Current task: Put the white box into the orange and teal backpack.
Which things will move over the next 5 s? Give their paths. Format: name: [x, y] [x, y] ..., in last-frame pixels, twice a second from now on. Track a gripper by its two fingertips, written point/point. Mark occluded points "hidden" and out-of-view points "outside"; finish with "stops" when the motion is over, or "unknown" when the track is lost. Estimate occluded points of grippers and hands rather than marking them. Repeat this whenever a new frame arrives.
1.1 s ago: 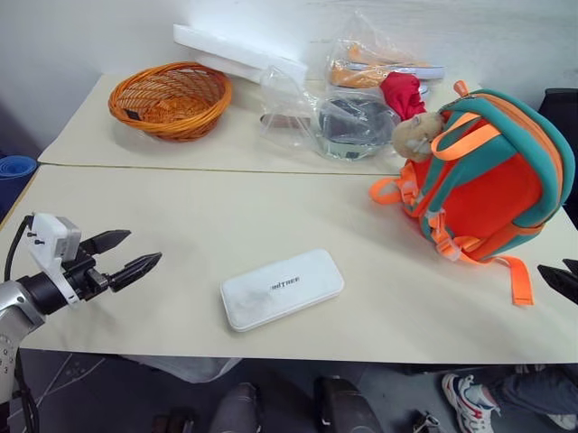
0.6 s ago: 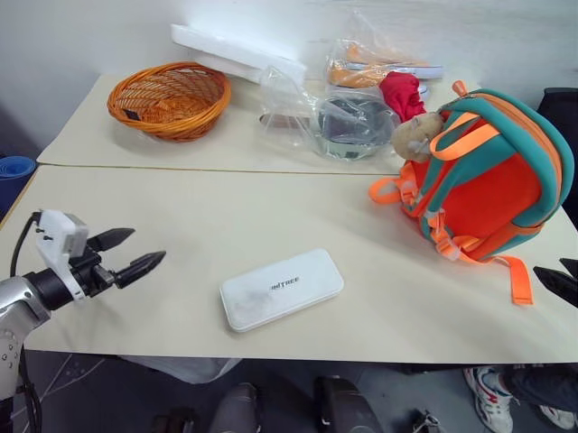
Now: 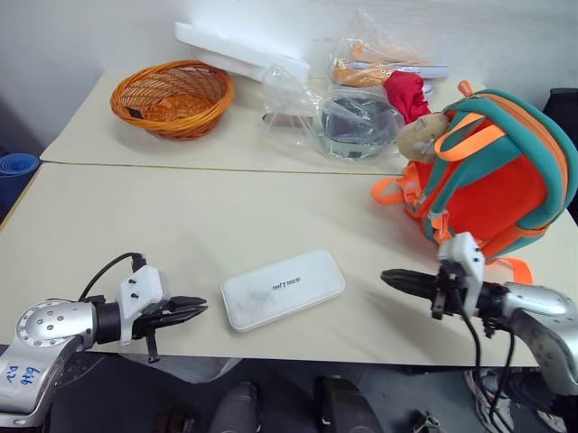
white box: [282, 290] [289, 281] [295, 278] [301, 277] [304, 274] [285, 235] [254, 180] [252, 151] [286, 120] [282, 185] [352, 194]
orange and teal backpack: [492, 176] [489, 174] [491, 176] [499, 182] [497, 181] [492, 174] [485, 167] [468, 174] [425, 209] [434, 217] [450, 220]
beige plush hamster keychain: [421, 137] [418, 136] [420, 137] [432, 142] [430, 141] [424, 137] [419, 131] [407, 145] [371, 212] [383, 219] [388, 223]
left gripper: [208, 307]/[207, 301] [228, 283]/[227, 279] [234, 276]/[229, 272] [268, 271]/[261, 277] [281, 271]/[275, 277] [259, 239]/[255, 245] [227, 192]/[225, 199] [225, 167]/[223, 175] [247, 143]/[244, 151] [250, 198]/[247, 196] [326, 208]/[326, 198]
right gripper: [380, 277]/[382, 272] [353, 274]/[353, 269] [354, 267]/[355, 263] [356, 268]/[356, 262] [368, 263]/[371, 257] [385, 226]/[389, 220] [396, 178]/[400, 173] [396, 196]/[401, 192] [413, 271]/[419, 267] [424, 280]/[430, 276] [413, 281]/[419, 278]

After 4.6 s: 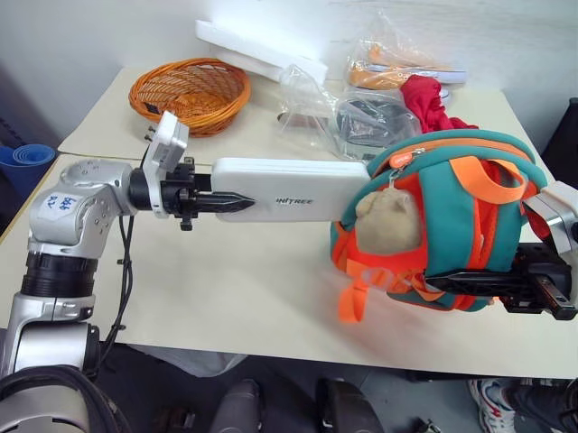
white box: [291, 190] [368, 195] [414, 198] hidden hidden hidden hidden hidden hidden hidden hidden
orange and teal backpack: [437, 217] [453, 220] [459, 220] [456, 219] [459, 221] [462, 224] [463, 228] [462, 229] [464, 229] [463, 226] [459, 227]
beige plush hamster keychain: [387, 221] [389, 223] [385, 221] [380, 212] [387, 208] [394, 209] [399, 214] [399, 222] [395, 225] [394, 218] [398, 216]
left gripper: [256, 202]/[251, 198] [344, 210]/[345, 199] [392, 209]/[396, 182] [380, 206]/[383, 161] [370, 209]/[372, 180] [340, 187]/[342, 180] [354, 199]/[354, 173] [390, 237]/[389, 189] [385, 248]/[387, 197] [387, 243]/[387, 195] [397, 229]/[391, 205]
right gripper: [424, 280]/[430, 276] [410, 282]/[416, 278] [396, 279]/[402, 276] [388, 274]/[395, 272] [396, 277]/[402, 274] [414, 281]/[420, 278] [416, 285]/[422, 282] [407, 285]/[413, 282] [402, 283]/[408, 280] stops

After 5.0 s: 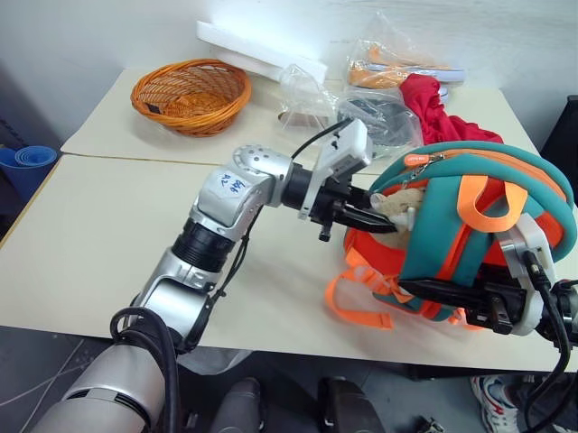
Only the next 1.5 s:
orange and teal backpack: [459, 227] [455, 222] [451, 216] [445, 208]
beige plush hamster keychain: [398, 216] [372, 192] [346, 168] [322, 163]
left gripper: [397, 229]/[391, 205] [368, 202]/[363, 181] [338, 174]/[335, 158] [312, 166]/[312, 152]
right gripper: [398, 284]/[405, 281] [404, 279]/[411, 277] [410, 274]/[417, 272] [424, 261]/[430, 258]

